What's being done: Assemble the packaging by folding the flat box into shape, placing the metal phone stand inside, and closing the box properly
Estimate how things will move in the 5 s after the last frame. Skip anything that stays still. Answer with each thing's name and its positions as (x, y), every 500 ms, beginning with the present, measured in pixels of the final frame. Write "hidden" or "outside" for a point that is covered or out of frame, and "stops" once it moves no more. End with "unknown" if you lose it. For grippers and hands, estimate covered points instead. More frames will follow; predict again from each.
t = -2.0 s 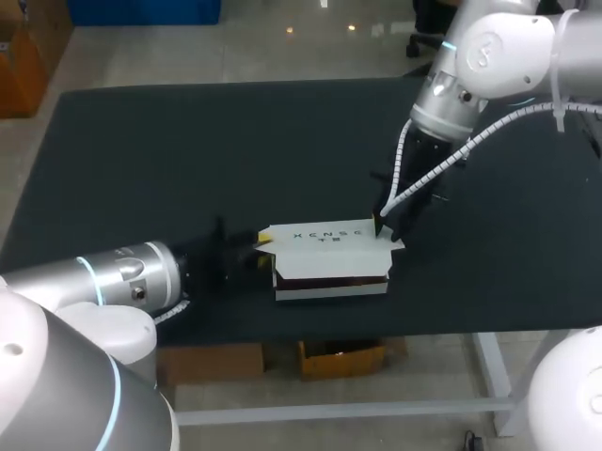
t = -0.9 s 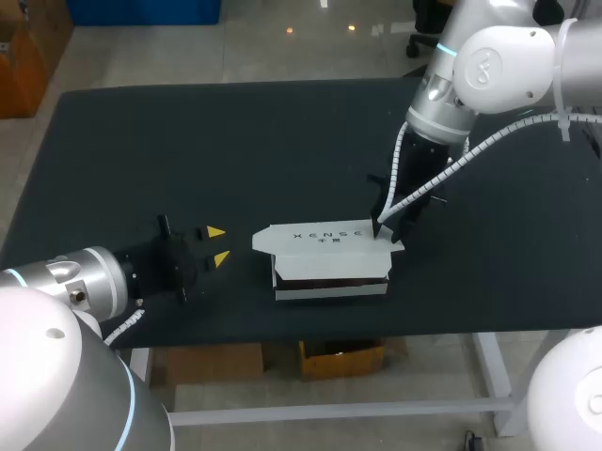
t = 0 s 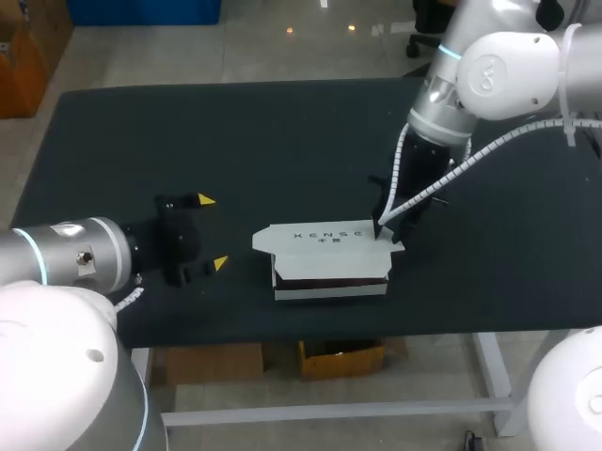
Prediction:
robot's left gripper: (212, 230) (220, 228) (235, 202) (232, 194) (238, 193) (244, 192) (258, 207) (261, 207) (267, 214) (275, 229) (272, 235)

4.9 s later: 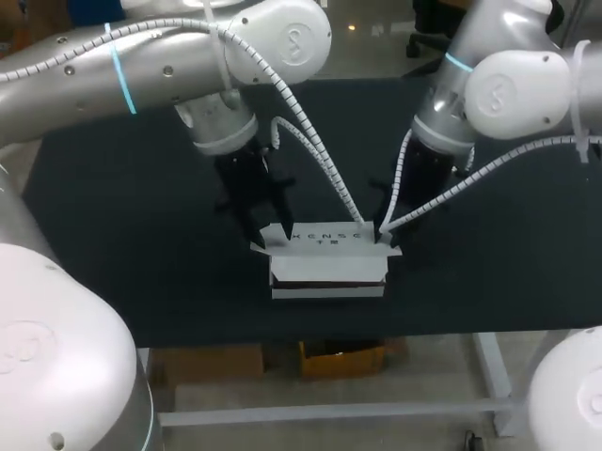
robot's left gripper: (273, 234) (273, 240) (275, 243) (272, 246) (273, 247) (275, 250) stops
robot's right gripper: (390, 239) (391, 241) (391, 244) (391, 243) (391, 244) (391, 246) (392, 247) stops

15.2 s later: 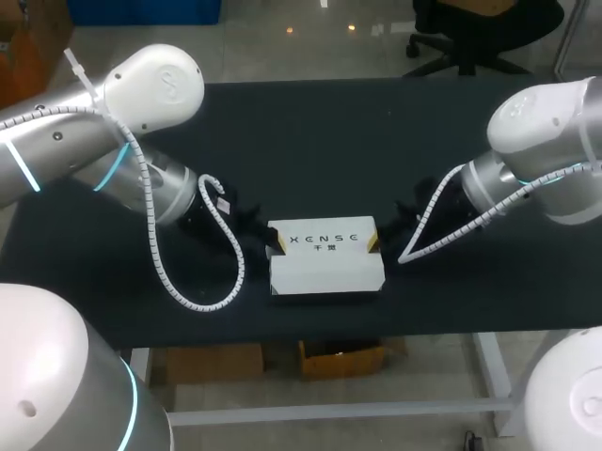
robot's left gripper: (272, 252) (272, 251) (272, 249) (272, 246) (273, 244) (273, 243) (272, 241) (273, 237) (273, 235) stops
robot's right gripper: (383, 253) (382, 250) (382, 246) (381, 245) (381, 241) (382, 240) (381, 237) (382, 235) (381, 233) (379, 230) (379, 227)

